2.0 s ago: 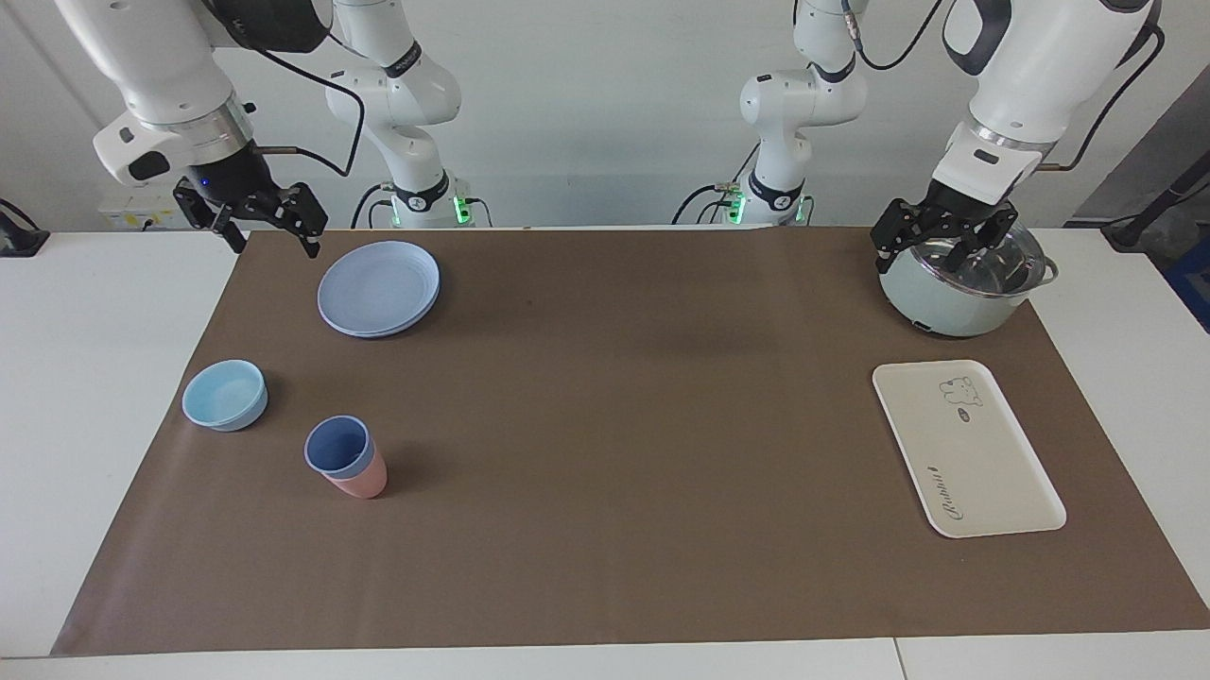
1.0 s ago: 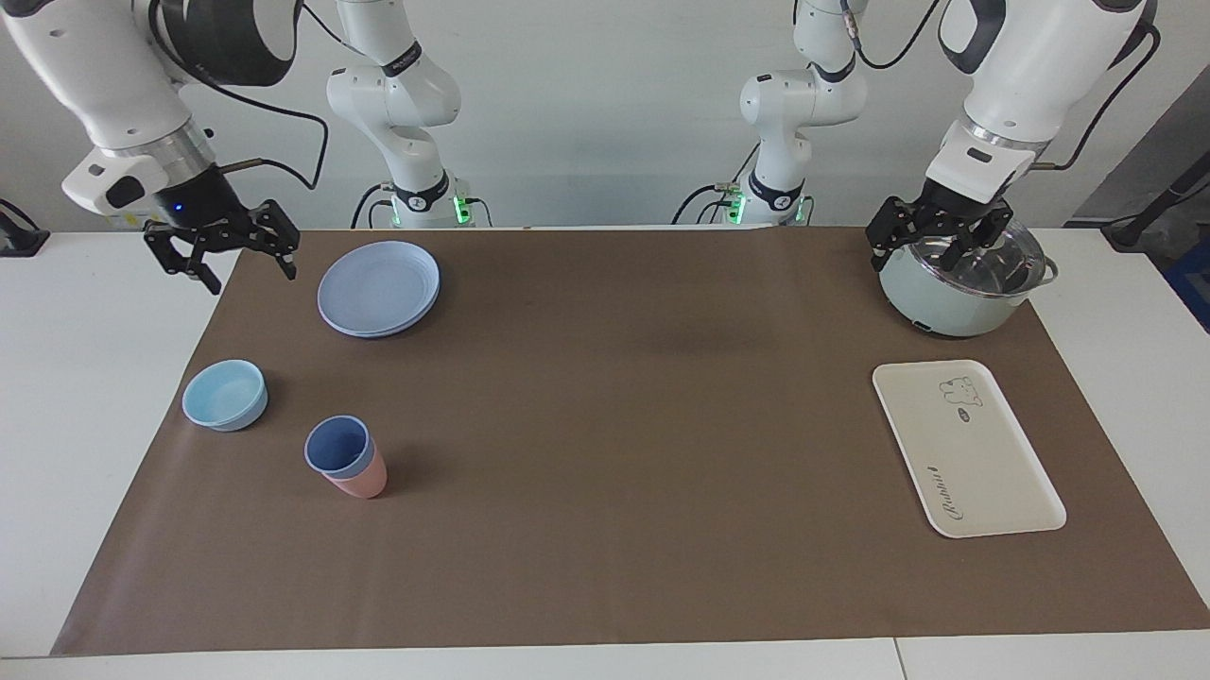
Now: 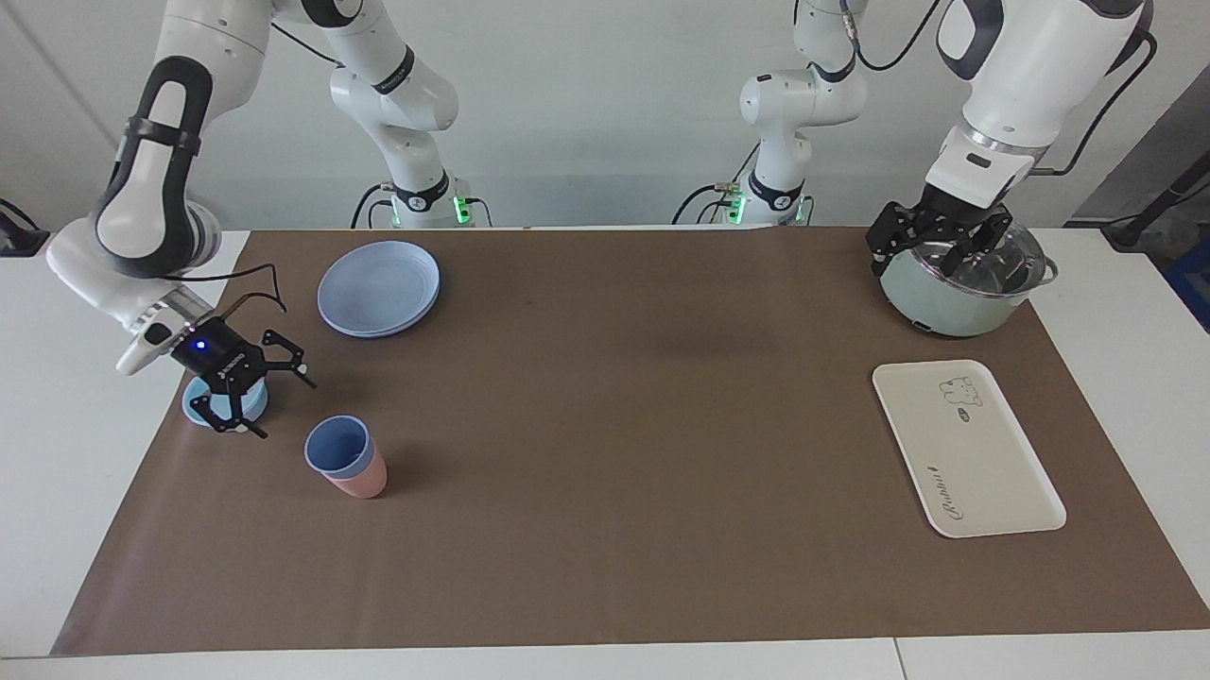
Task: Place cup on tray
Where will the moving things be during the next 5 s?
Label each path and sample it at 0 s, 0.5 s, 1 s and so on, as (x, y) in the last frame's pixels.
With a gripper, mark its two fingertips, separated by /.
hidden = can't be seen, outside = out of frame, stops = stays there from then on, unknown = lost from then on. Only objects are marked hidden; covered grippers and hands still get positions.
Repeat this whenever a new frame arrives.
blue cup: (346, 453) (346, 453) (346, 453) (349, 455) (353, 455) (356, 454) (353, 455) (355, 434) (409, 395) (477, 370) (504, 361)
pink cup: (354, 465) (354, 465) (354, 465) (356, 466) (361, 467) (364, 465) (360, 466) (359, 444) (407, 398) (459, 373) (478, 365)
robot's left gripper: (880, 271)/(944, 271) (880, 271)/(944, 271) (881, 272)/(945, 272) (881, 273)/(945, 272) (881, 273)/(946, 272) (881, 275)/(946, 274) (881, 276)/(946, 275) (857, 275)/(920, 278) (729, 268)/(777, 278) (581, 326)/(623, 330) (533, 342)/(572, 346)
robot's right gripper: (270, 437)/(316, 391) (300, 467)/(342, 420) (312, 481)/(357, 434) (323, 484)/(366, 437) (341, 489)/(385, 442) (347, 491)/(391, 445) (352, 492)/(391, 452) (341, 479)/(387, 440) (386, 432)/(433, 393) (469, 399)/(508, 364) (475, 393)/(509, 359)

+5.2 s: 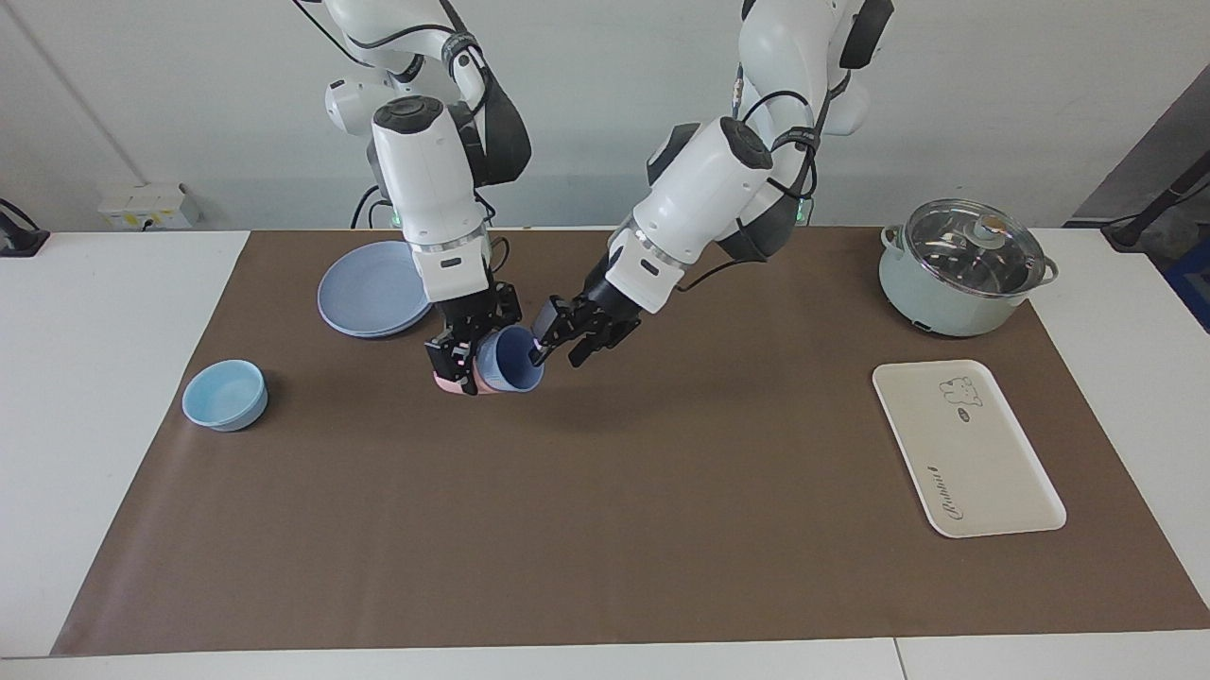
blue cup: (503, 361) (503, 361) (504, 361) (526, 366) (655, 402) (851, 431) (1000, 435) (1021, 430) stops
pink cup: (476, 365) (476, 365) (476, 365) (477, 365) (471, 370) (433, 390) (366, 422) (350, 445) (348, 461) (358, 459) (359, 457)
robot's left gripper: (535, 360)/(572, 361) (515, 368)/(545, 370) (520, 368)/(527, 368) (539, 366)/(543, 366) (670, 407)/(675, 407) (888, 438)/(893, 437) (1041, 438)/(1046, 438) (1058, 432)/(1063, 432) (1046, 431)/(1051, 431) (1029, 430)/(1071, 427) (1021, 415)/(1087, 416)
robot's right gripper: (473, 393)/(507, 359) (473, 393)/(507, 359) (473, 392)/(508, 358) (473, 392)/(508, 358) (475, 392)/(509, 358) (425, 421)/(472, 386) (348, 458)/(398, 419) (328, 473)/(374, 434) (334, 488)/(376, 449) (346, 485)/(386, 447) (342, 485)/(389, 441)

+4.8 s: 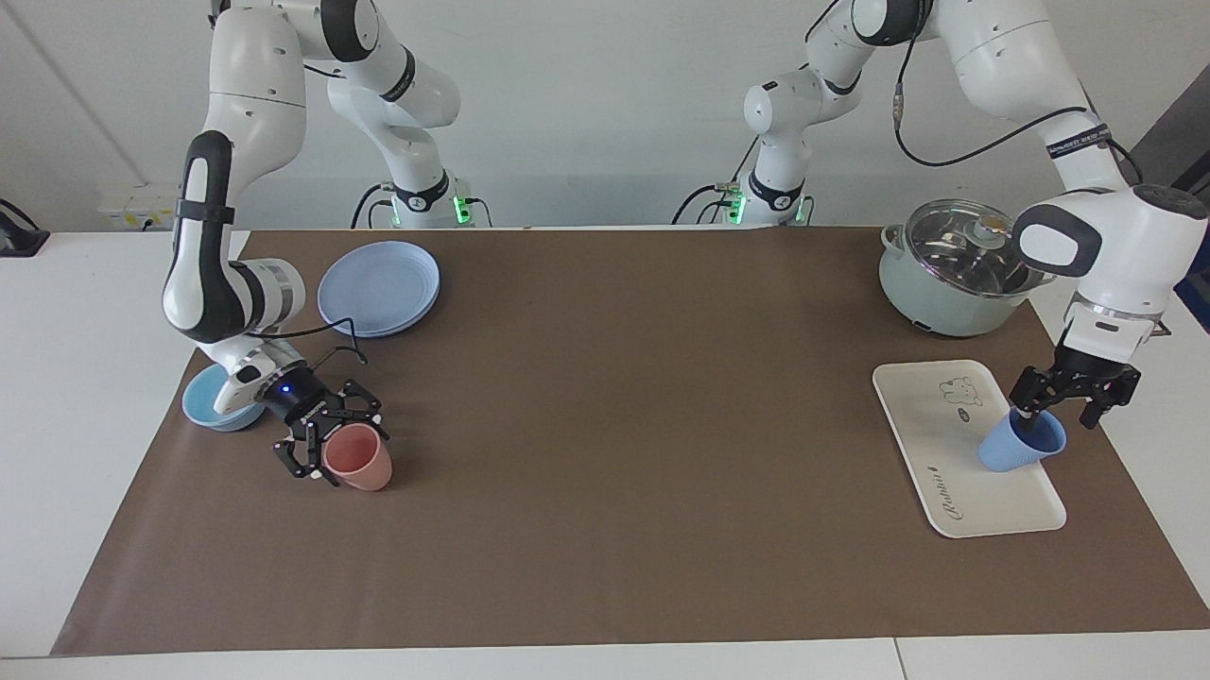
robot's left gripper: (1028, 428)/(1088, 425) (976, 397)/(1045, 396) (909, 338)/(979, 338) (916, 278)/(985, 276) (914, 275)/(981, 275) (925, 247)/(993, 246) (926, 255)/(994, 253) (905, 259)/(971, 256) (917, 261)/(982, 257) stops
robot's right gripper: (344, 485)/(388, 443) (339, 483)/(386, 438) (312, 457)/(363, 412) (288, 414)/(347, 373) (282, 372)/(352, 347) (246, 301)/(321, 293) (223, 244)/(294, 244) (235, 239)/(305, 240) (246, 241)/(316, 241) stops

